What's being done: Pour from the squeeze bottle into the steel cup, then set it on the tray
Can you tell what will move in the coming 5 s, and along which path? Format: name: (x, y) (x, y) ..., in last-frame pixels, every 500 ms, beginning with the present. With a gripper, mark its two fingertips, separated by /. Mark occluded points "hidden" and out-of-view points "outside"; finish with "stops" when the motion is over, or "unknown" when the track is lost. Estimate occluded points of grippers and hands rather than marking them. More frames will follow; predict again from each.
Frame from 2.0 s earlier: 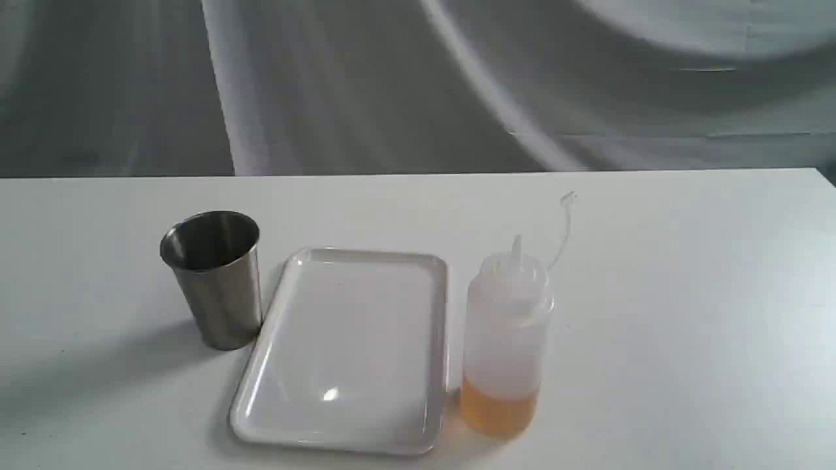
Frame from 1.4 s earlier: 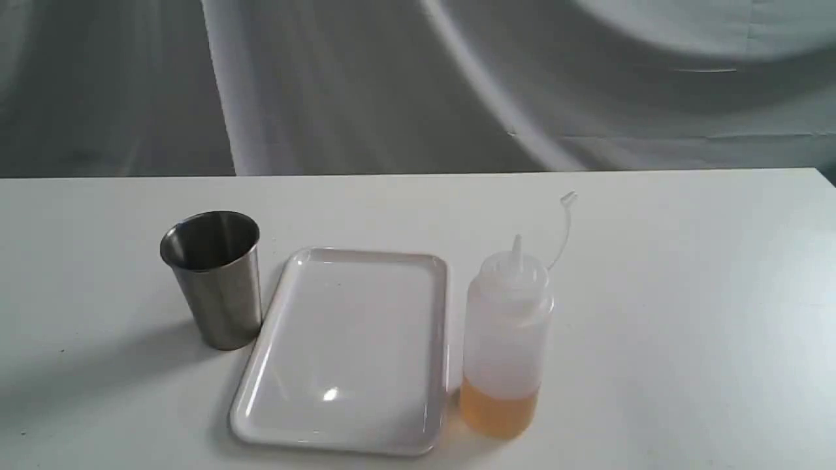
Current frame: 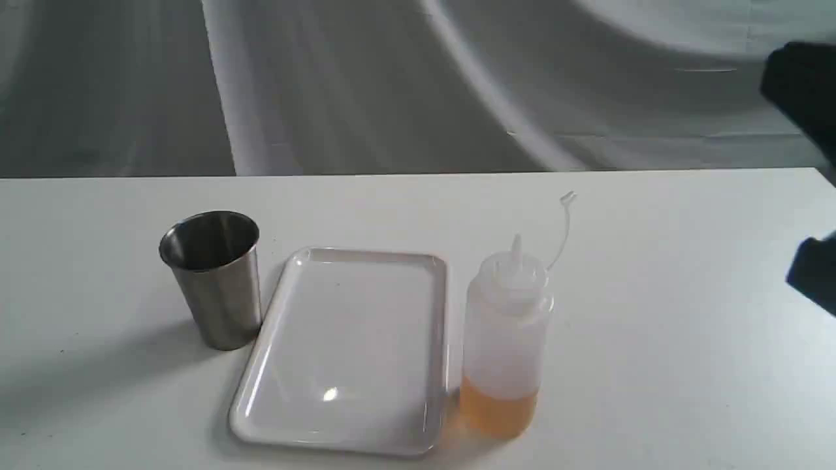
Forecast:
robot's right gripper: (778, 69)/(778, 69) (680, 176)/(680, 176) (666, 269)/(666, 269) (637, 334)/(637, 334) (559, 406)/(559, 406) (565, 411)/(565, 411) (532, 433)/(567, 405) (498, 435)/(591, 366) (491, 414)/(584, 350) (475, 396)/(567, 340) (459, 376)/(550, 323)

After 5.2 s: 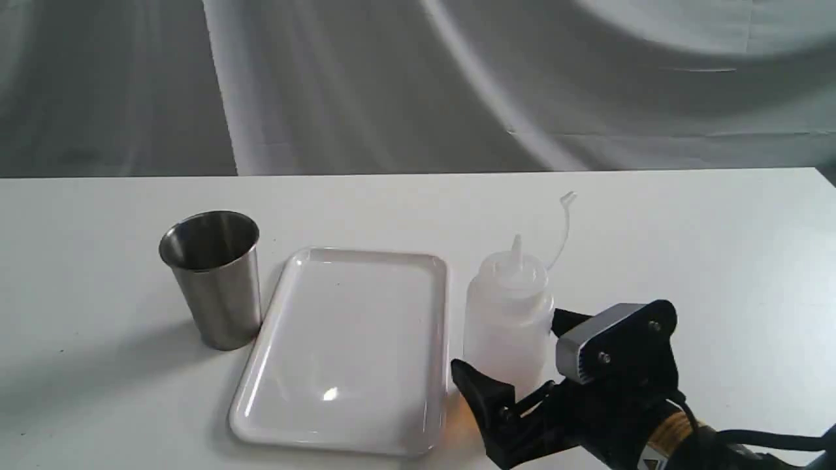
translucent squeeze bottle with amber liquid: (506, 343) (506, 343) (506, 343) (506, 340) (506, 323) (508, 293) (511, 184) (453, 86) (384, 58) (311, 75) (270, 87)
robot's right gripper: (459, 372)/(551, 322) (446, 338)/(537, 293) (441, 358)/(529, 311) (445, 367)/(525, 321) (457, 360)/(514, 326) (456, 315)/(516, 281) (459, 215)/(527, 179) (407, 109)/(477, 67) (341, 70)/(407, 23) (286, 117)/(340, 64) (240, 126)/(290, 70)

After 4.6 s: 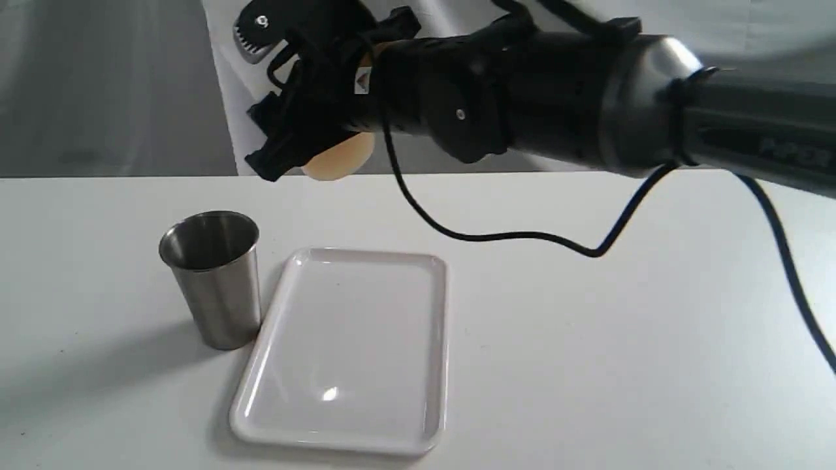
translucent squeeze bottle with amber liquid: (297, 81) (264, 89) (298, 82) (300, 103) (309, 127) (326, 141) (348, 127) stops
robot's right gripper: (265, 117)/(319, 63) (242, 127)/(290, 69) (278, 113)/(327, 57) (291, 147)/(325, 83) (301, 156)/(317, 86) (339, 171)/(347, 103) (369, 152)/(367, 82) (372, 151)/(359, 83) (365, 147)/(346, 81) stops

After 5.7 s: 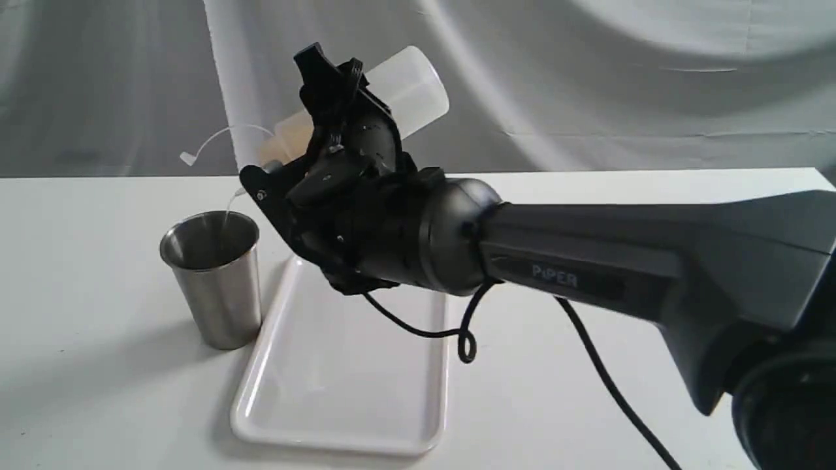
translucent squeeze bottle with amber liquid: (351, 119) (351, 119) (344, 107) (336, 92) (328, 88) (332, 87) (335, 87) (349, 87) (353, 80) (357, 84) (384, 81)
robot's right gripper: (380, 140)/(345, 81) (380, 140)/(345, 80) (374, 129)/(338, 69) (367, 107)/(328, 47) (359, 110)/(323, 47) (346, 113)/(340, 42) (337, 120)/(364, 56) (327, 120)/(386, 83) (326, 102)/(389, 70) (331, 112)/(398, 88) (355, 115)/(428, 90)

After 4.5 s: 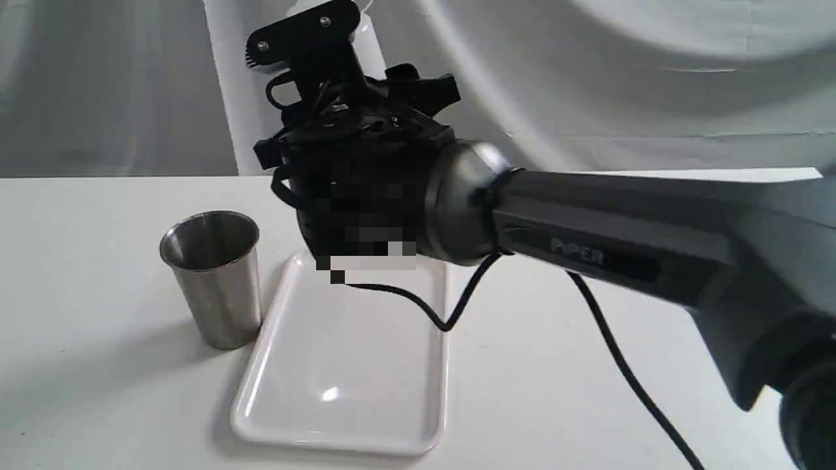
translucent squeeze bottle with amber liquid: (357, 84) (384, 81) (380, 81) (351, 100) (328, 125) (330, 176) (332, 228) (333, 263) (334, 273) (335, 283) (336, 289)
robot's right gripper: (331, 112)/(398, 88) (355, 115)/(428, 90) (339, 106)/(413, 71) (307, 140)/(376, 102) (272, 166)/(336, 126) (298, 212)/(360, 173) (299, 264)/(355, 225) (295, 294)/(346, 250) (292, 306)/(343, 261) (293, 306)/(344, 262) (298, 315)/(349, 273)

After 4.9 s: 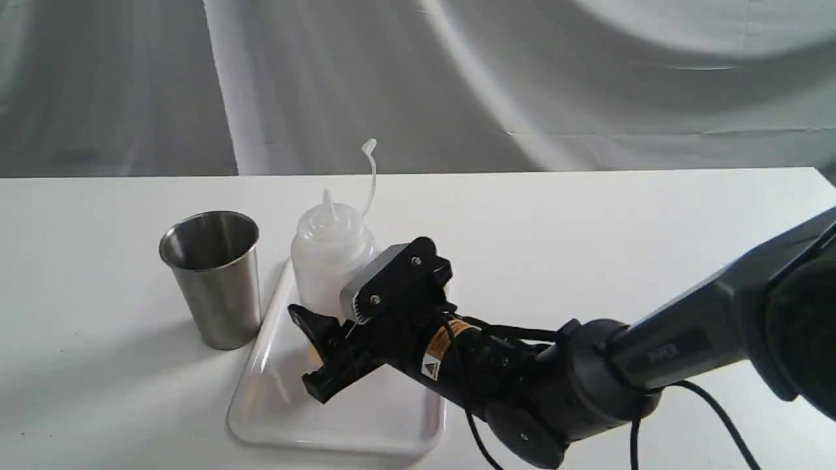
robot's right gripper: (297, 312)/(348, 269) (300, 324)/(350, 281) (300, 324)/(350, 282) (291, 332)/(358, 275) (291, 333)/(359, 275) (286, 340)/(361, 274) (286, 338)/(362, 271) (297, 352)/(373, 283) (320, 350)/(396, 277) (350, 360)/(430, 275) (397, 327)/(493, 230)

